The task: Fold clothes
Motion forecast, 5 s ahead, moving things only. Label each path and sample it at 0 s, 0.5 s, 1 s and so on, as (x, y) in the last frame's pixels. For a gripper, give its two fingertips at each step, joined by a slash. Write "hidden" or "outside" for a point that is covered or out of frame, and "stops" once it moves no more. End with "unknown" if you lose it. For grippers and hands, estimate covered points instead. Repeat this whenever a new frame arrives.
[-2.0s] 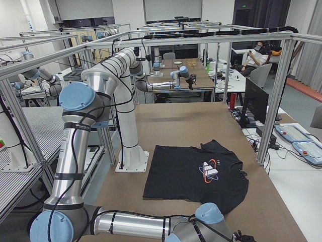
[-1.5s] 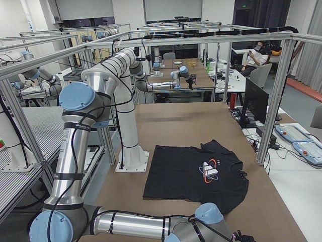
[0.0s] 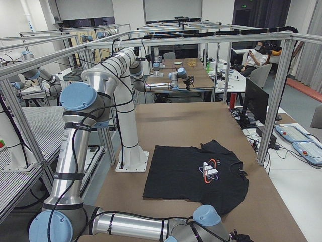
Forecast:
left gripper: outside outside (231, 230)/(235, 227) (229, 227)/(233, 224) (226, 224)/(230, 221) (225, 219)/(229, 216) (225, 211)/(228, 209) (225, 203)/(226, 202) (222, 192)/(224, 191) (219, 183)/(221, 181) (217, 183)/(219, 181)

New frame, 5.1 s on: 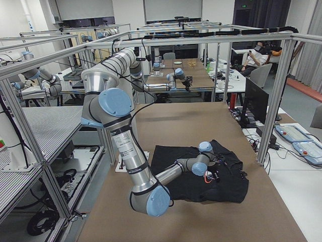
left gripper: (217, 183)/(219, 181) (216, 183)/(219, 182) (212, 187)/(215, 185) (208, 190)/(210, 187) (206, 190)/(208, 188) (204, 190)/(207, 188) (204, 190)/(206, 188) stops
right gripper: (187, 91)/(190, 91) (197, 99)/(199, 98) (204, 117)/(206, 116) (211, 134)/(213, 134) (212, 138)/(214, 137) (212, 141)/(214, 140) (212, 141)/(214, 140) (212, 141)/(214, 140) (213, 139)/(214, 139) (213, 139)/(214, 139) (213, 144)/(214, 143)

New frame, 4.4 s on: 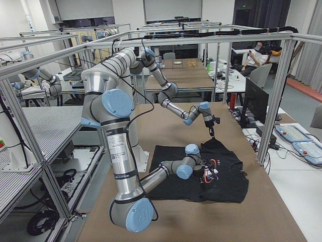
left gripper: (203, 191)/(205, 188) (202, 191)/(205, 189) (201, 192)/(204, 190) (200, 193)/(203, 190) (197, 192)/(200, 189) (190, 191)/(193, 188) (172, 195)/(175, 191) (154, 198)/(157, 194) (141, 199)/(143, 196) (141, 196)/(143, 194) (142, 193)/(144, 191)
right gripper: (213, 138)/(214, 138) (213, 143)/(214, 142) (212, 147)/(214, 147) (212, 151)/(213, 150) (209, 151)/(211, 150) (205, 150)/(207, 149) (197, 149)/(199, 148) (188, 149)/(191, 148) (181, 148)/(183, 147) (177, 148)/(179, 147) (173, 147)/(175, 146)

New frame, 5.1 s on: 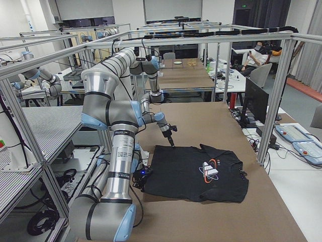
black printed T-shirt: (196, 173) (196, 173) (196, 173) (196, 173) (195, 172) (195, 171) (202, 171) (208, 171) (211, 171) (214, 171) (216, 171)
left gripper: (142, 192)/(144, 191) (142, 192)/(144, 191) (142, 192)/(144, 191) (142, 191)/(144, 190) (143, 188)/(145, 187) (149, 184)/(151, 183) (169, 181)/(171, 180) (189, 178)/(191, 177) (203, 178)/(205, 177) (215, 180)/(217, 179) (227, 182)/(229, 182)
right gripper: (172, 147)/(174, 146) (166, 147)/(168, 146) (160, 146)/(162, 145) (155, 145)/(157, 145) (153, 142)/(154, 141) (155, 138)/(156, 138) (169, 133)/(170, 132) (182, 128)/(184, 127) (190, 126)/(191, 125) (197, 127)/(199, 126) (207, 131)/(209, 130)

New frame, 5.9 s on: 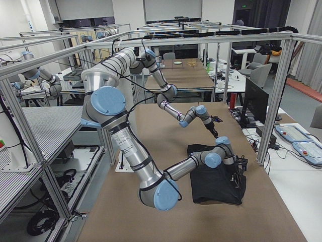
black printed T-shirt: (217, 173) (217, 174) (217, 174) (217, 174) (216, 174) (216, 174) (216, 174) (213, 175) (199, 175) (185, 176) (175, 176)
left gripper: (236, 189)/(239, 188) (223, 193)/(225, 192) (210, 198)/(212, 197) (196, 203)/(198, 202) (194, 203)/(196, 202) (192, 202)/(194, 201) (190, 200)/(192, 199) (187, 196)/(189, 195) (173, 185)/(175, 184) (158, 174)/(160, 173) (150, 166)/(152, 165)
right gripper: (216, 138)/(218, 137) (217, 138)/(219, 136) (219, 137)/(220, 136) (220, 137)/(222, 135) (219, 137)/(221, 136) (220, 137)/(222, 136) (220, 138)/(222, 136) (220, 138)/(222, 137) (217, 139)/(219, 137) (214, 139)/(216, 138) (207, 141)/(210, 140)

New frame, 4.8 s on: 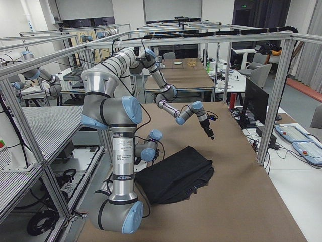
black printed T-shirt: (175, 176) (175, 176) (176, 176) (176, 176) (176, 176) (176, 174) (180, 171) (190, 169) (200, 166) (203, 165) (203, 166)
left gripper: (149, 167)/(151, 166) (153, 165)/(156, 164) (156, 164)/(158, 162) (156, 164)/(158, 162) (157, 163)/(159, 162) (159, 162)/(161, 160) (161, 161)/(163, 159) (163, 160)/(165, 158) (165, 159)/(167, 157) (164, 161)/(167, 161) (163, 164)/(167, 165)
right gripper: (212, 140)/(214, 139) (198, 143)/(201, 142) (189, 147)/(192, 146) (189, 148)/(191, 147) (188, 147)/(190, 146) (188, 144)/(189, 144) (193, 143)/(195, 142) (210, 143)/(212, 143) (227, 144)/(229, 144) (231, 144)/(233, 143) (230, 142)/(232, 141)

